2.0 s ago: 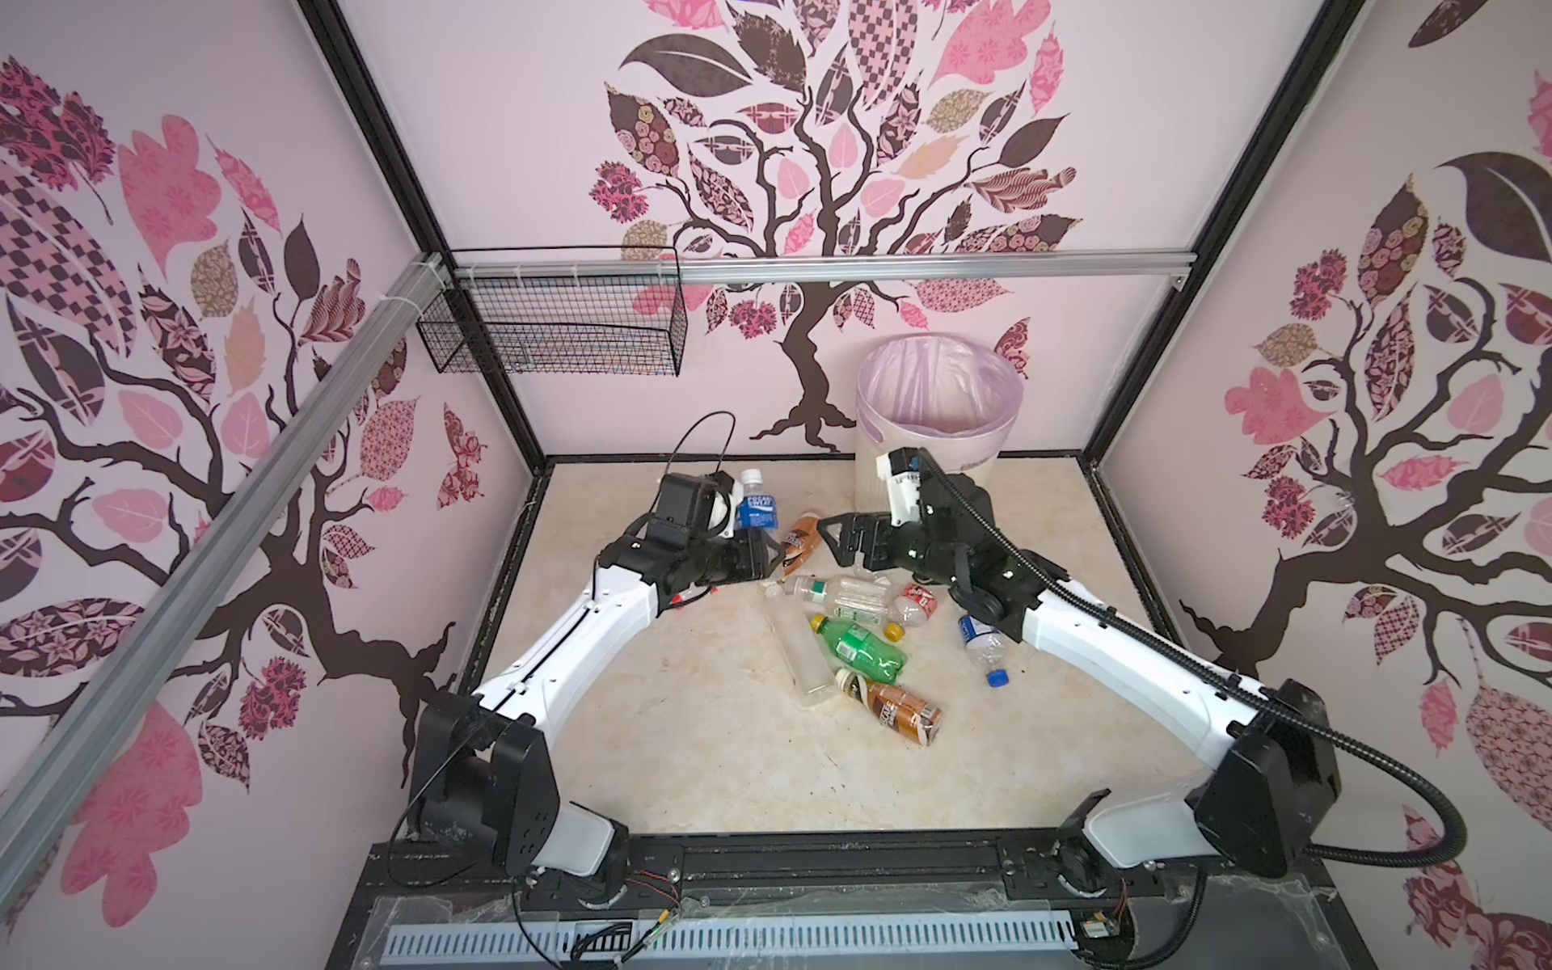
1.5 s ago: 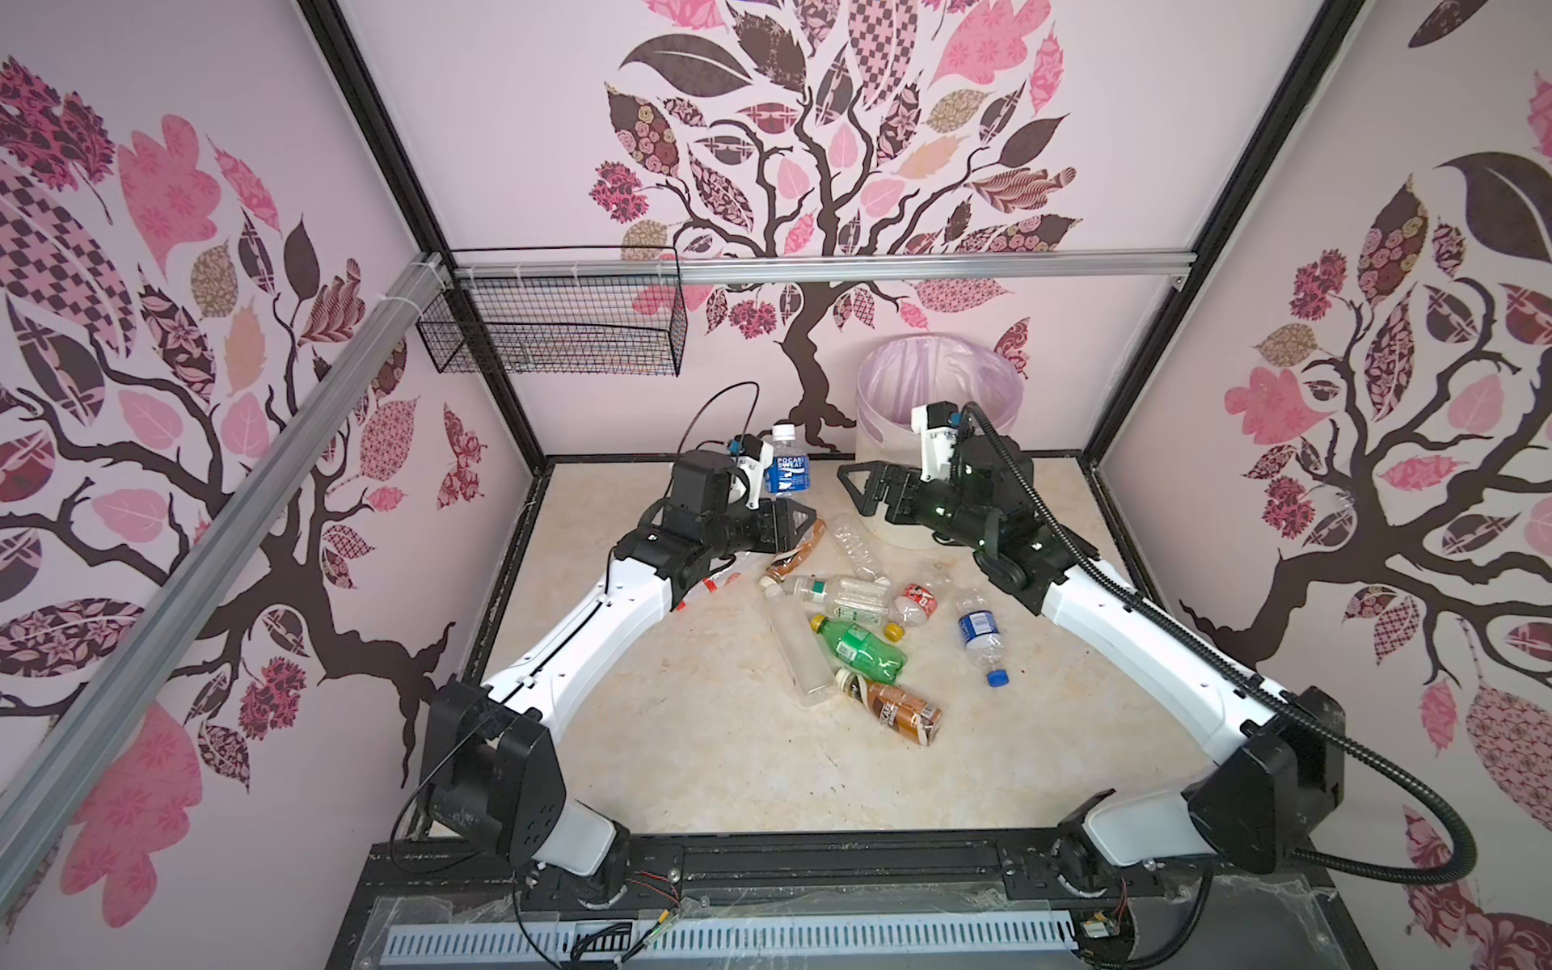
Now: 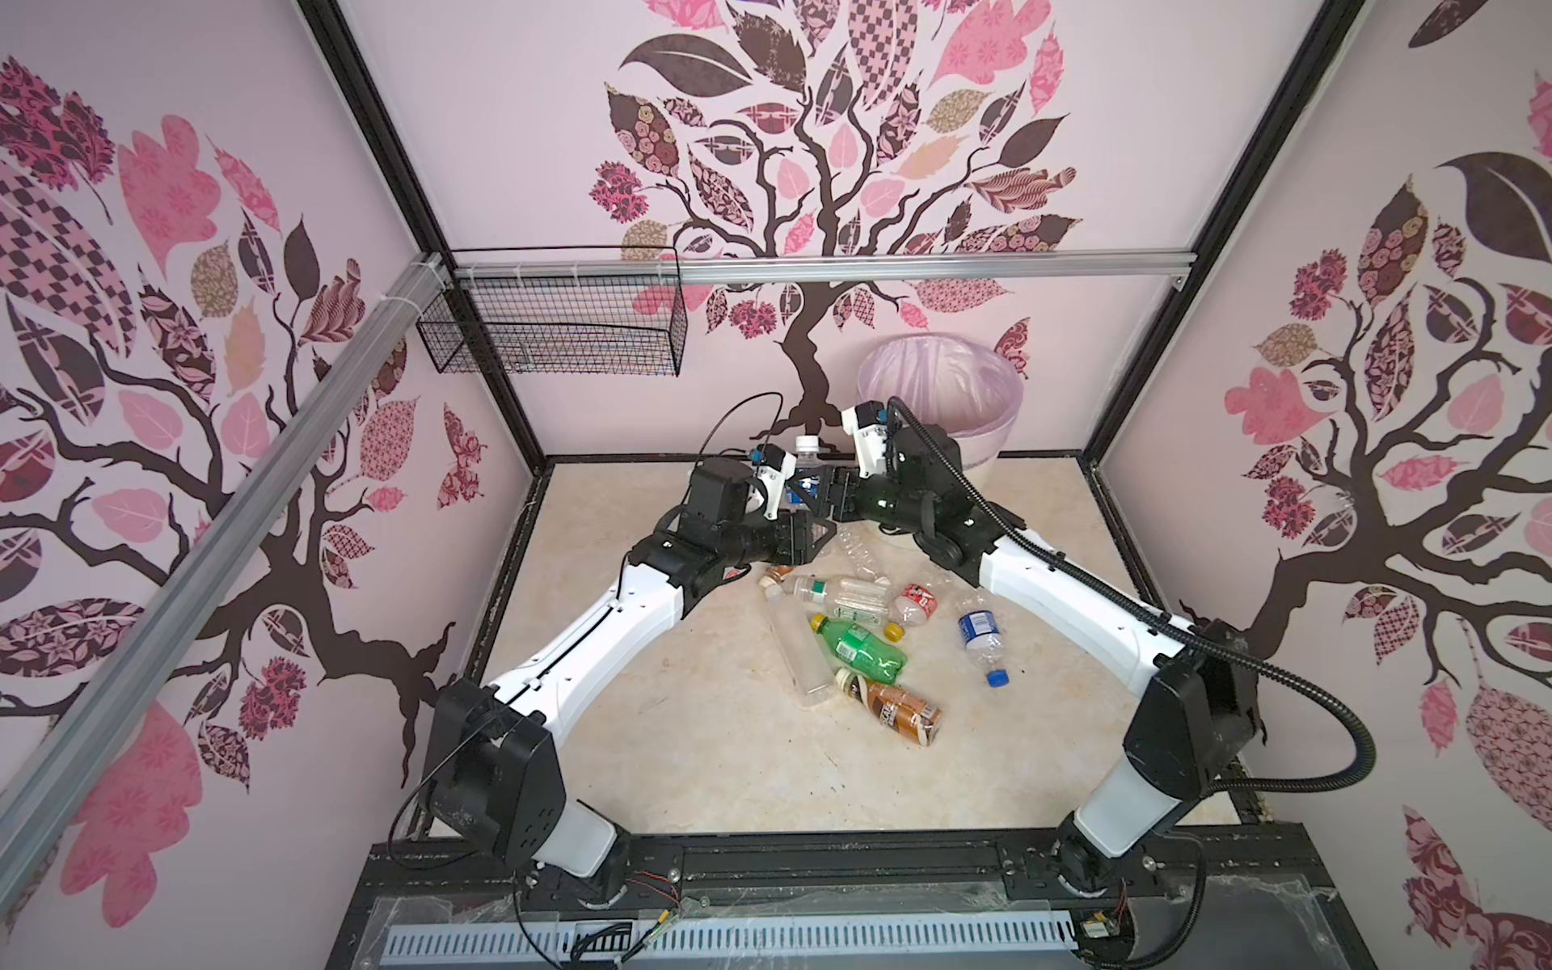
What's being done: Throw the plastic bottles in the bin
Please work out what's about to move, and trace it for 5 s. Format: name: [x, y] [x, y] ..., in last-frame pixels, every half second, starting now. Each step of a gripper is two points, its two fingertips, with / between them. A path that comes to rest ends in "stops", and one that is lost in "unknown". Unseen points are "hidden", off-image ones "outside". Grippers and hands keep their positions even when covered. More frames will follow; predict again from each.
blue-label white-cap bottle: [810, 492] [810, 492] [832, 470] [863, 407] [953, 293] [973, 324] hidden hidden hidden hidden hidden
robot's left gripper: [806, 526]/[834, 529] [803, 525]/[835, 529] [795, 522]/[845, 528] [794, 518]/[845, 527] [822, 500]/[876, 522] [816, 498]/[872, 521] [813, 499]/[869, 521] [773, 505]/[835, 519] [668, 545]/[725, 532] [659, 578]/[713, 567] [669, 581]/[719, 570]
robot's right gripper: [790, 479]/[819, 478] [793, 477]/[821, 477] [815, 457]/[843, 457] [846, 392]/[880, 390] [930, 272]/[976, 267] [938, 269]/[1007, 274] [917, 326]/[982, 329] [908, 354]/[971, 356] [825, 479]/[881, 466] [819, 538]/[871, 522] [818, 544]/[869, 528]

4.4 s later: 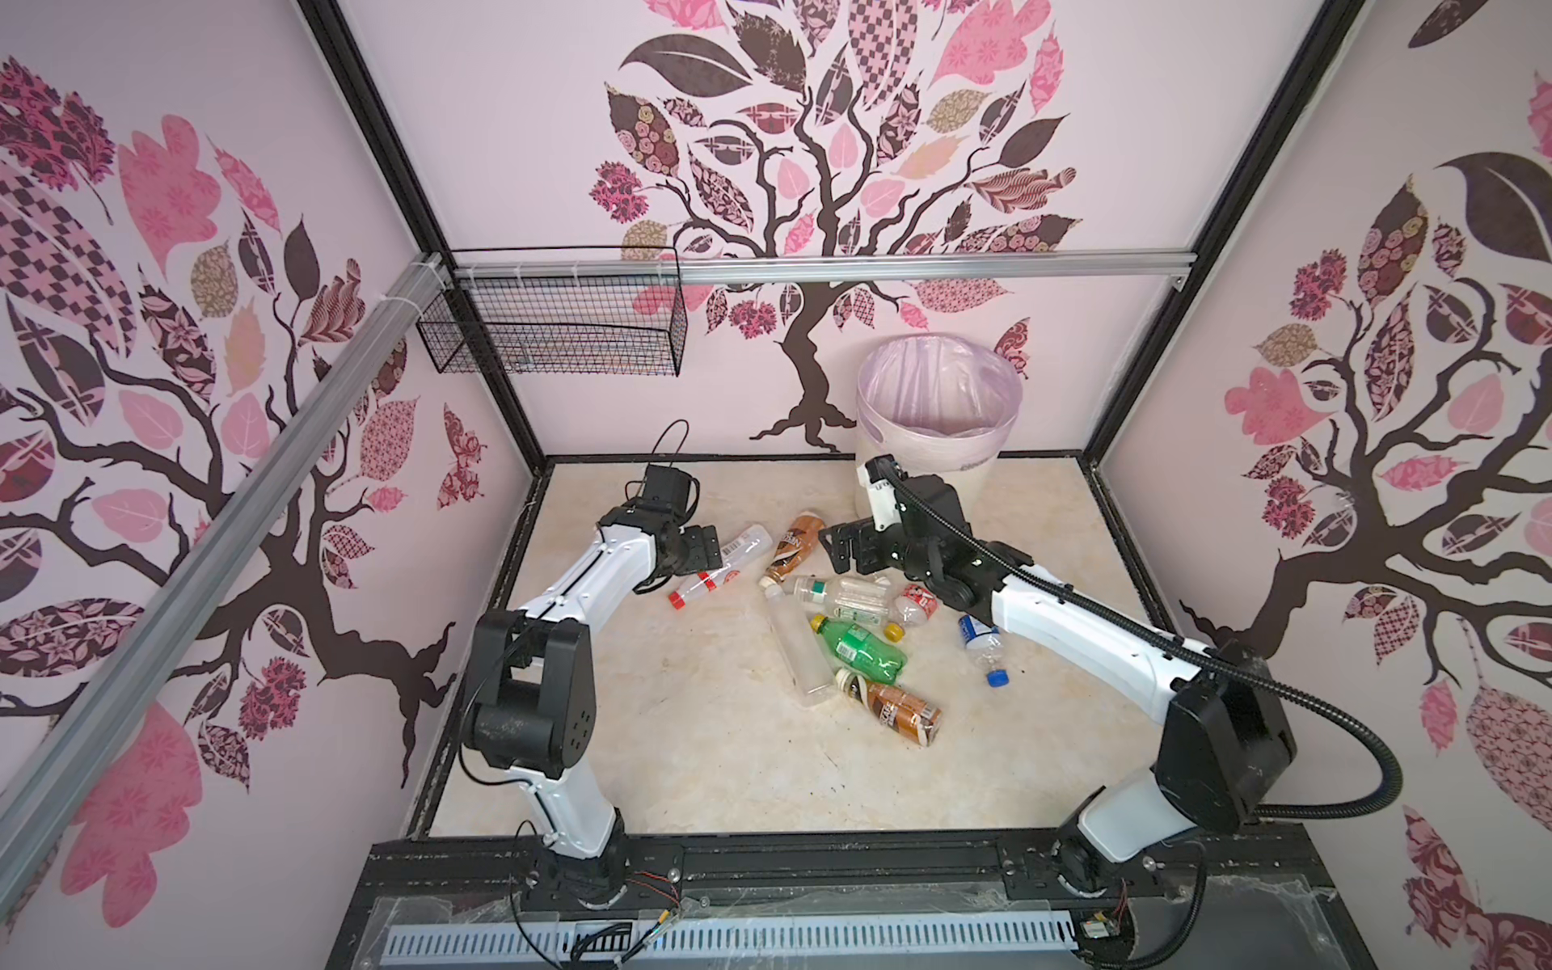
clear red-cap bottle: [723, 565] [723, 565] [724, 564] [731, 560] [732, 558] [725, 558] [728, 548] [741, 498] [778, 486] [808, 483] [819, 491]
robot's left gripper: [656, 567]/[711, 555] [668, 583]/[718, 572] [678, 584]/[726, 573] [696, 591]/[745, 584] [695, 596]/[737, 590] [700, 601]/[732, 595] [713, 601]/[730, 597] [741, 554]/[758, 552] [776, 542]/[792, 542] [804, 545]/[820, 549] [812, 552]/[828, 557]
robot's right gripper: [819, 535]/[871, 521] [818, 543]/[869, 528] [819, 543]/[870, 527] [820, 542]/[871, 526] [821, 540]/[873, 524] [822, 544]/[873, 527] [822, 544]/[873, 528] [845, 521]/[897, 514] [861, 462]/[915, 459] [843, 422]/[888, 425] [819, 435]/[853, 442]

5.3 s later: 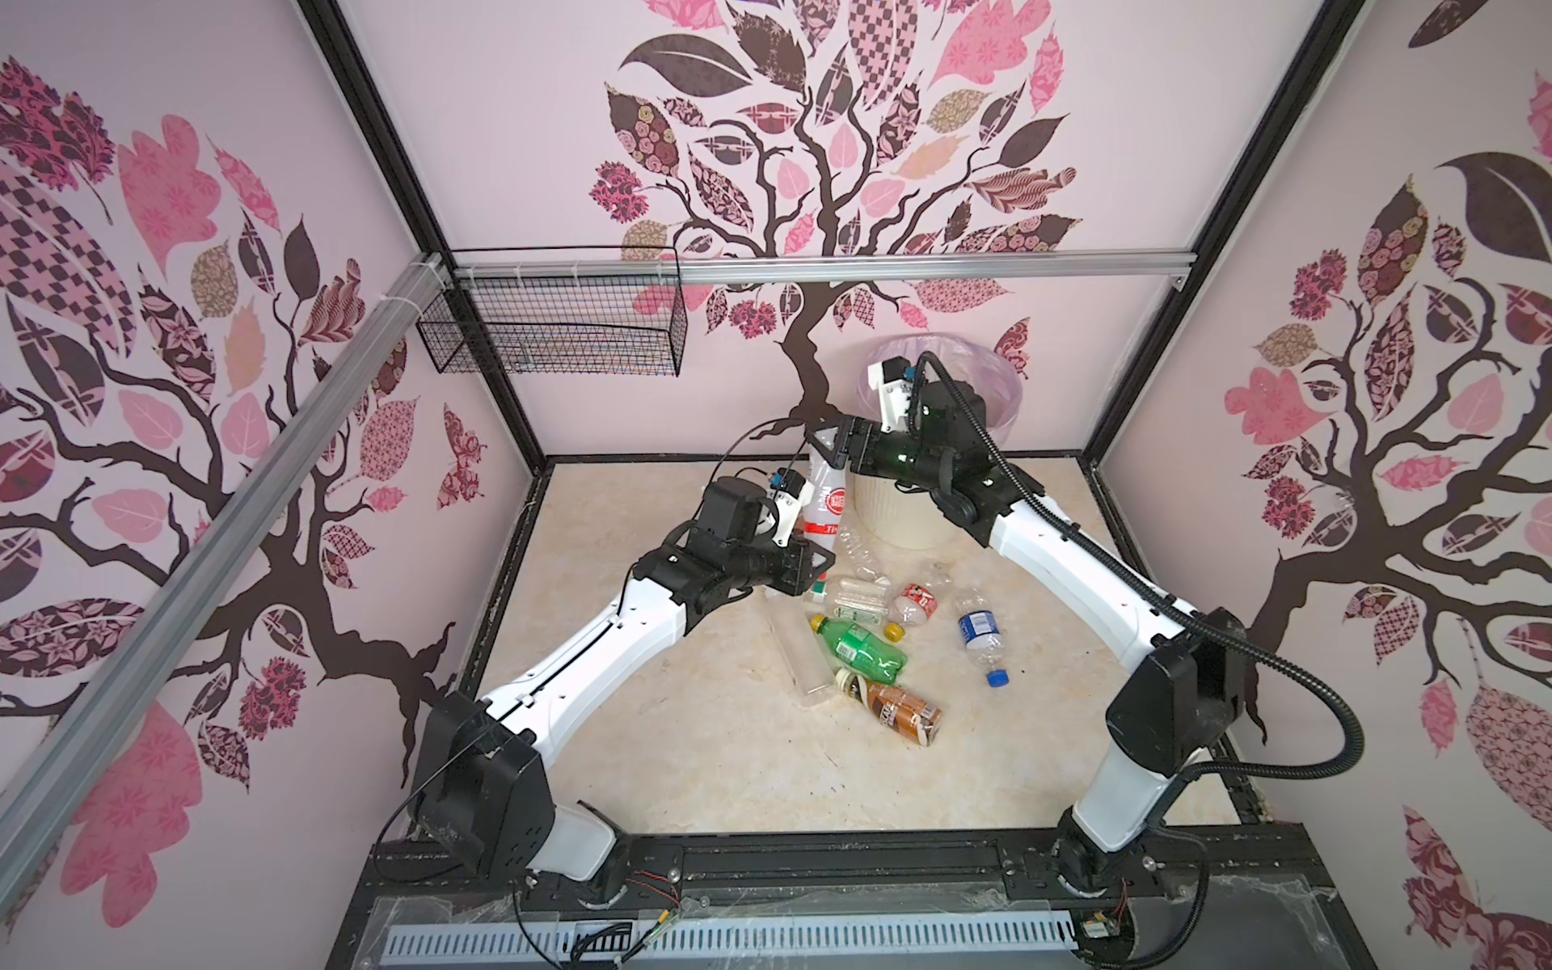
clear red-cap bottle: [824, 497] [826, 495] [856, 462] [895, 417] [959, 344] [978, 352] [953, 422] stops
robot's left gripper: [816, 554]/[832, 560] [815, 553]/[833, 559] [805, 548]/[838, 558] [790, 526]/[844, 542] [798, 469]/[856, 486] [796, 476]/[854, 493] [782, 501]/[841, 507] [744, 554]/[798, 540] [756, 641]/[814, 632] [750, 657]/[808, 652] [726, 646]/[785, 641]
robot's right gripper: [804, 432]/[834, 438] [805, 436]/[827, 441] [815, 439]/[838, 442] [886, 344]/[918, 344] [1072, 180]/[1124, 184] [933, 309]/[1003, 310] [953, 291]/[1026, 297] [928, 387]/[996, 390] [894, 502]/[955, 498] stops

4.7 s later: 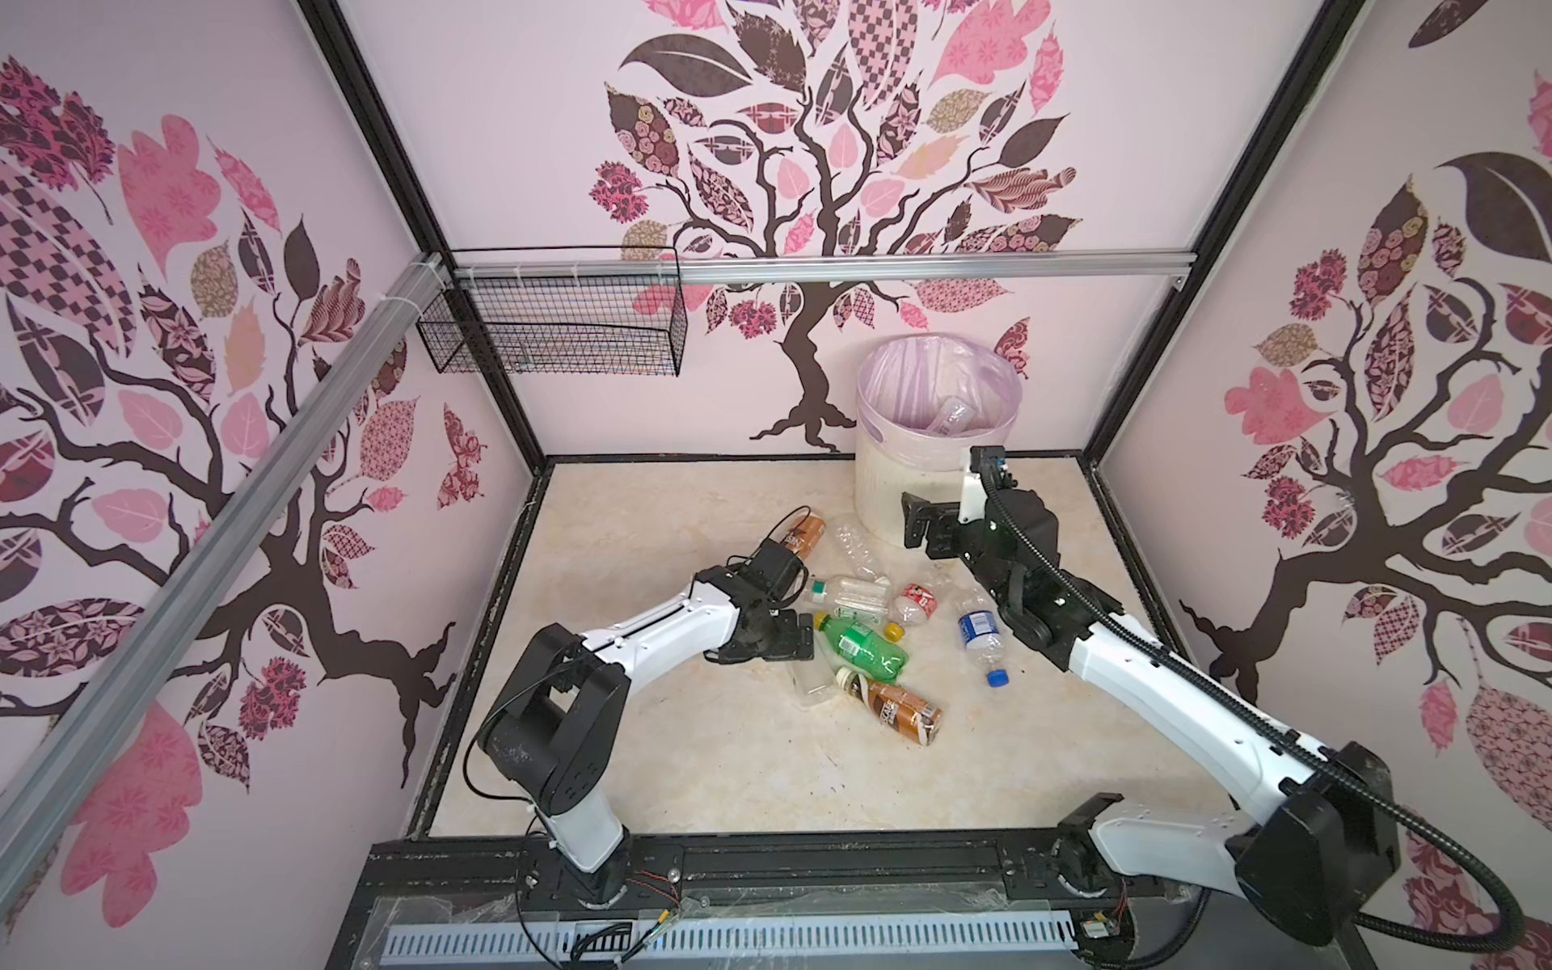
clear square bottle: [798, 643] [798, 643] [800, 643] [803, 643] [781, 640] [763, 638] [754, 630] [756, 622] [775, 584] [798, 539] [814, 514]
robot's left gripper: [746, 653]/[804, 650] [722, 647]/[782, 644] [754, 658]/[814, 657] [767, 665]/[826, 661] [741, 677]/[799, 671] [735, 673]/[785, 667] [738, 676]/[774, 672] [750, 673]/[784, 669] [763, 636]/[795, 635] [785, 550]/[818, 556] [791, 562]/[822, 570]
robot's right gripper: [903, 497]/[966, 493] [901, 500]/[962, 496] [902, 499]/[963, 496] [890, 524]/[947, 517] [879, 581]/[930, 575] [863, 598]/[913, 589] [857, 603]/[906, 596] [852, 602]/[899, 597] [827, 543]/[872, 545] [811, 489]/[850, 497] [800, 489]/[829, 497]

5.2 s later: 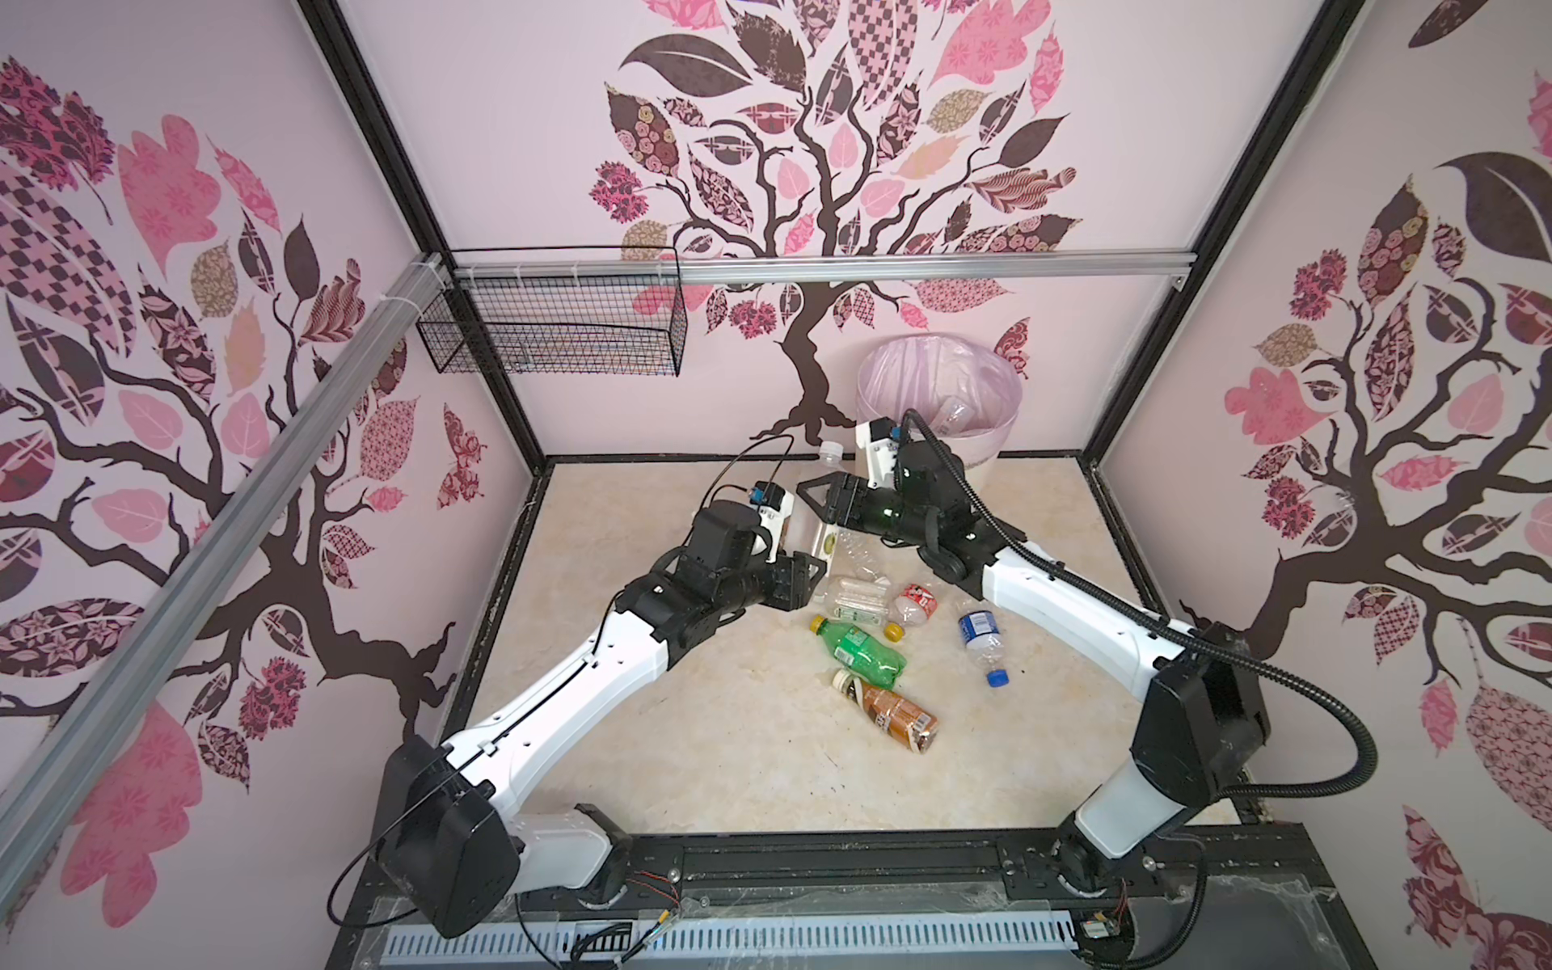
clear square bottle: [815, 517] [822, 507] [902, 403] [1021, 238] [975, 335] [946, 415] stops
robot's left gripper: [792, 561]/[824, 568] [788, 555]/[832, 564] [783, 530]/[841, 541] [817, 465]/[877, 477] [814, 475]/[874, 487] [806, 493]/[865, 504] [755, 493]/[814, 491] [731, 525]/[785, 519] [724, 545]/[776, 550] [725, 541]/[771, 556] [723, 553]/[763, 568]
robot's right gripper: [801, 487]/[823, 493] [806, 478]/[830, 483] [880, 363]/[911, 366] [996, 205]/[1049, 203] [922, 313]/[986, 314] [939, 289]/[1007, 293] [897, 413]/[957, 414] [874, 534]/[926, 533] [866, 556]/[914, 553] stops

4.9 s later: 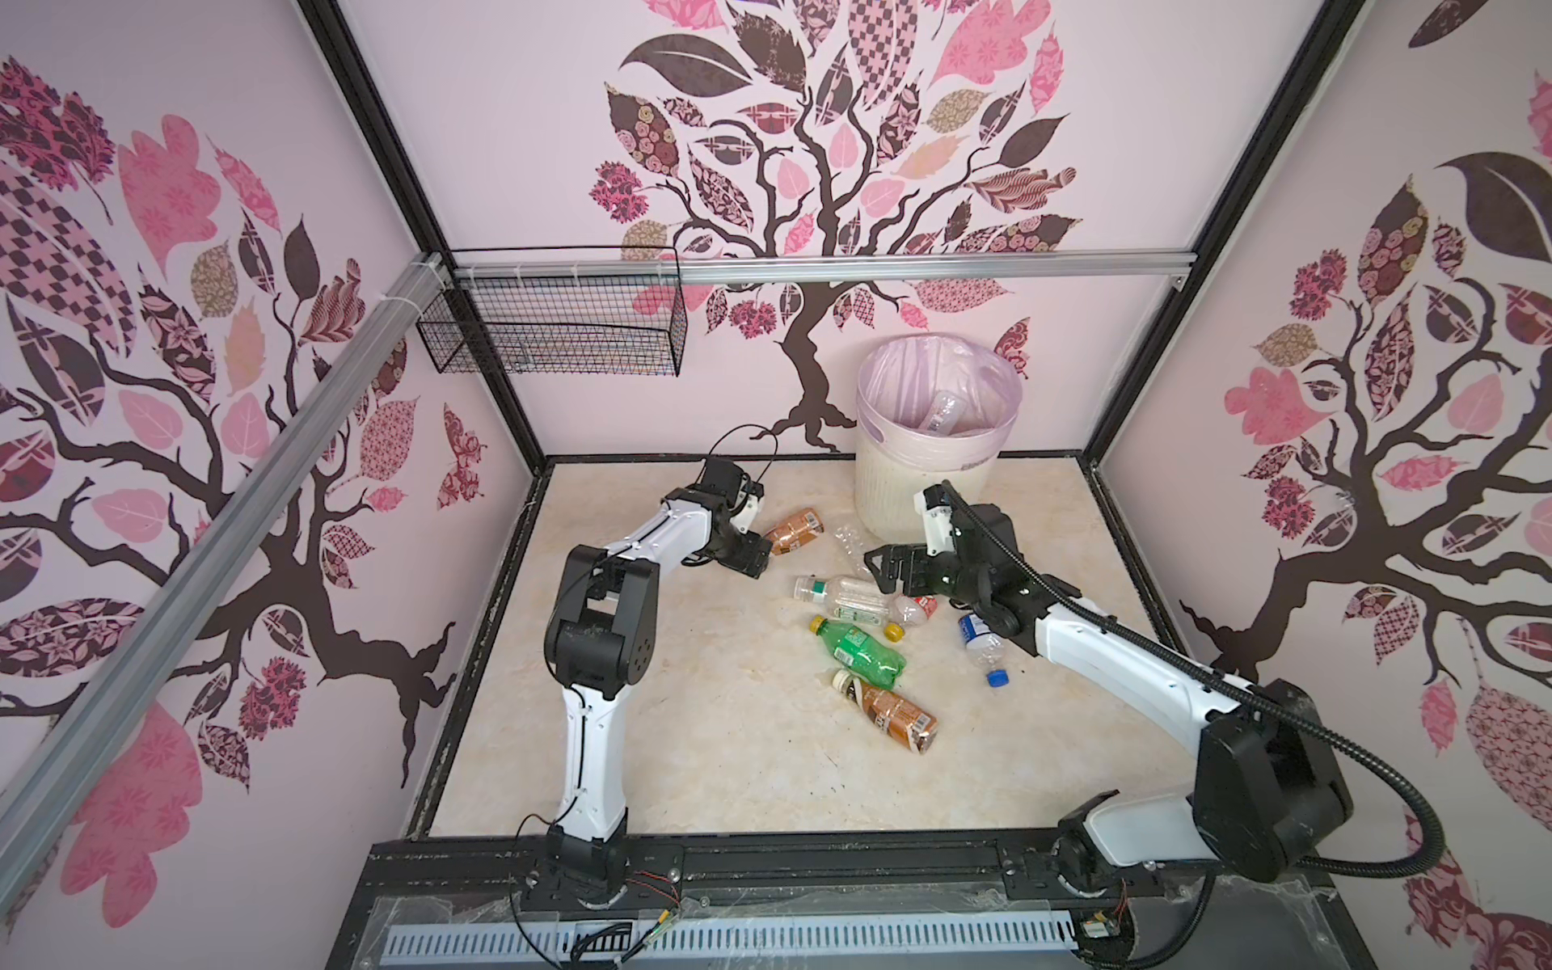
brown coffee bottle: [786, 536] [787, 536] [791, 538] [797, 543] [781, 484] [823, 507] [834, 513] [838, 513] [841, 510] [863, 451] [1004, 278]
robot's left gripper: [721, 549]/[762, 565] [729, 551]/[764, 566] [750, 558]/[775, 570] [766, 567]/[782, 573] [771, 521]/[789, 524] [811, 552]/[827, 555] [828, 556]/[845, 560] [828, 556]/[846, 560] [824, 552]/[849, 559] [802, 537]/[850, 548] [808, 440]/[865, 455]
robot's right gripper: [866, 557]/[914, 554] [865, 557]/[913, 553] [865, 557]/[913, 553] [865, 557]/[913, 553] [860, 527]/[907, 529] [849, 467]/[888, 480] [824, 473]/[856, 484] [830, 476]/[853, 483] [833, 476]/[856, 481] [859, 404]/[884, 407] [997, 230]/[1037, 230]

